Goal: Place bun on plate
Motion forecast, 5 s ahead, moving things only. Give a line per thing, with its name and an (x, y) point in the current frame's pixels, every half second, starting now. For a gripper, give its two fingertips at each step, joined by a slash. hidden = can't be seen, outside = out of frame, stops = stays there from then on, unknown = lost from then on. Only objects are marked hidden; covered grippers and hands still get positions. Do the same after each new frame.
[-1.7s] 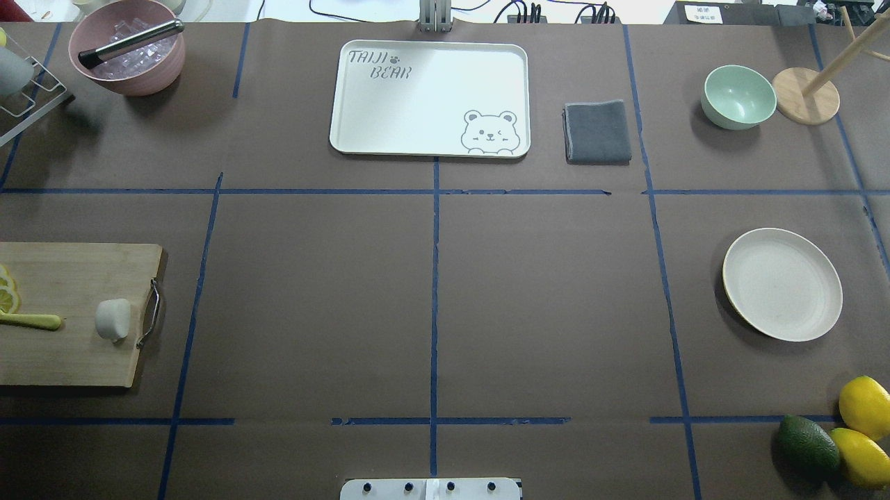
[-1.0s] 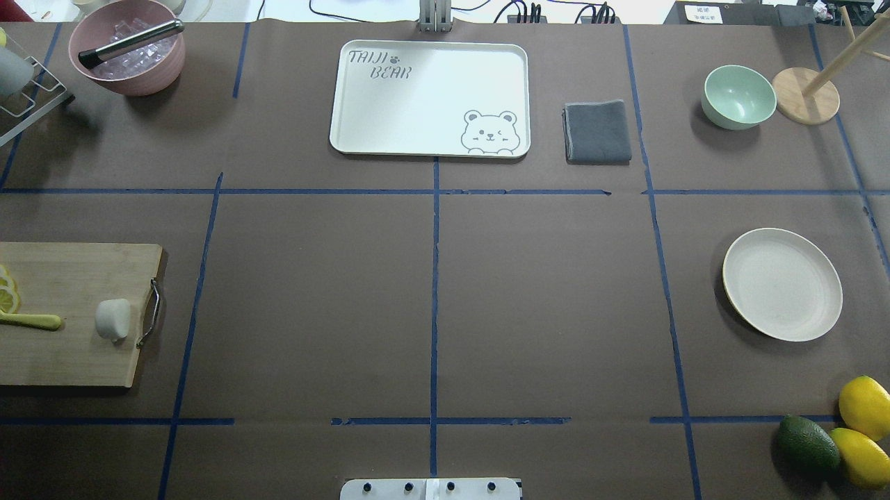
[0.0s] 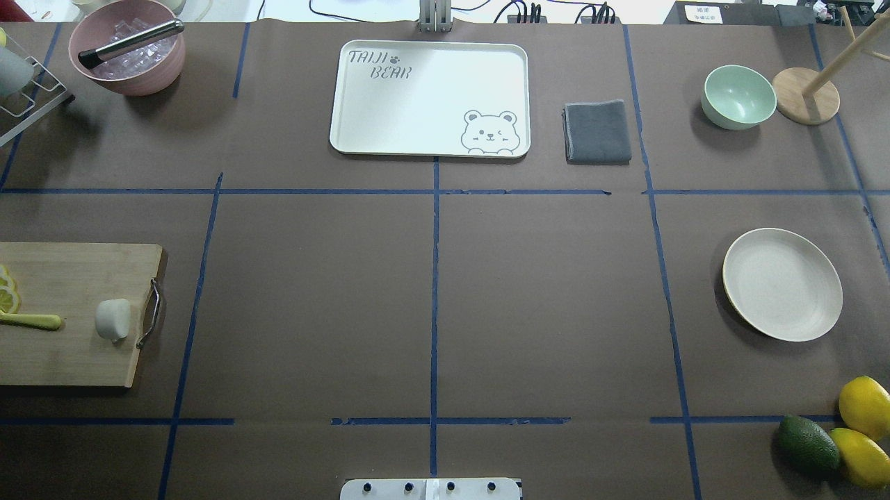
round white plate: (782, 285) (782, 285) (782, 285) (782, 285) (782, 285) (780, 287) (781, 272) (680, 255) (547, 237) (433, 230) (418, 254)
robot's right gripper: outside (854, 225)/outside (828, 256)/(873, 259) (818, 274)/(861, 276) (813, 285)/(851, 286) (821, 289)/(835, 289) (831, 276)/(833, 276) (779, 213)/(781, 213) (596, 206)/(598, 206) (486, 239)/(488, 239) (470, 263)/(474, 264)

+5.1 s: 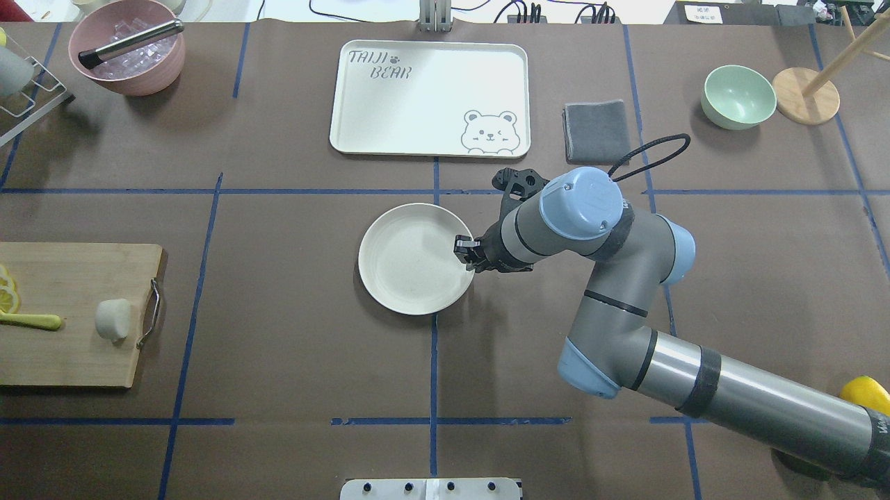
small white bun: (114, 319) (114, 319) (114, 319) (114, 319) (114, 319) (114, 319) (114, 319) (113, 319) (112, 319) (113, 317) (148, 296)
robot's left gripper: outside outside outside outside (20, 275)/(79, 267) (68, 309)/(125, 300) (83, 327)/(139, 319) (83, 330)/(137, 323) (91, 330)/(129, 324) (104, 325)/(115, 324) (122, 313)/(133, 311)
robot's right gripper: (470, 264)/(474, 265) (467, 260)/(493, 266) (509, 208)/(559, 225) (581, 180)/(635, 189) (655, 175)/(709, 176) (722, 176)/(775, 172) (768, 179)/(821, 173) (820, 184)/(872, 178) (860, 192)/outside (887, 191)/outside outside

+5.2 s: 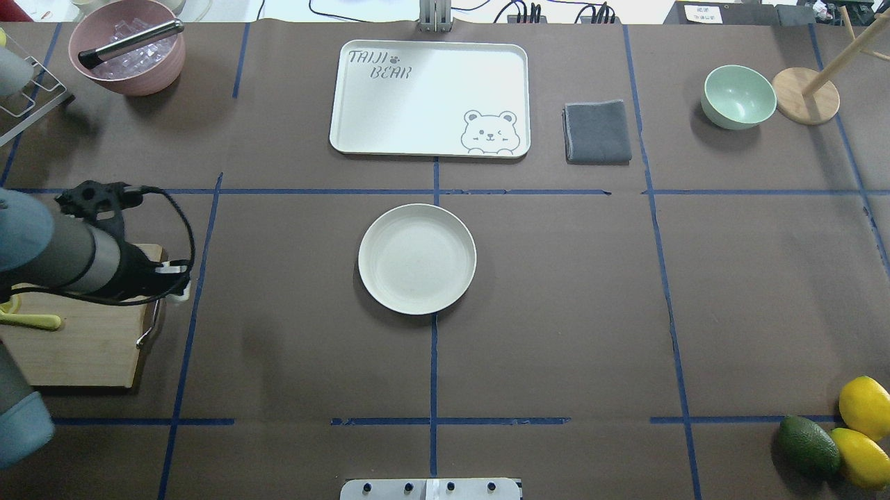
small white bun: (174, 281) (285, 278) (363, 276) hidden hidden hidden (417, 268) stops
robot's left gripper: (167, 292)/(179, 290) (284, 270)/(295, 268) (379, 280)/(390, 278) (417, 273)/(427, 271) (417, 270)/(428, 268) (402, 272)/(435, 266) (382, 255)/(435, 246) (278, 210)/(337, 212) (109, 169)/(170, 181) outside outside

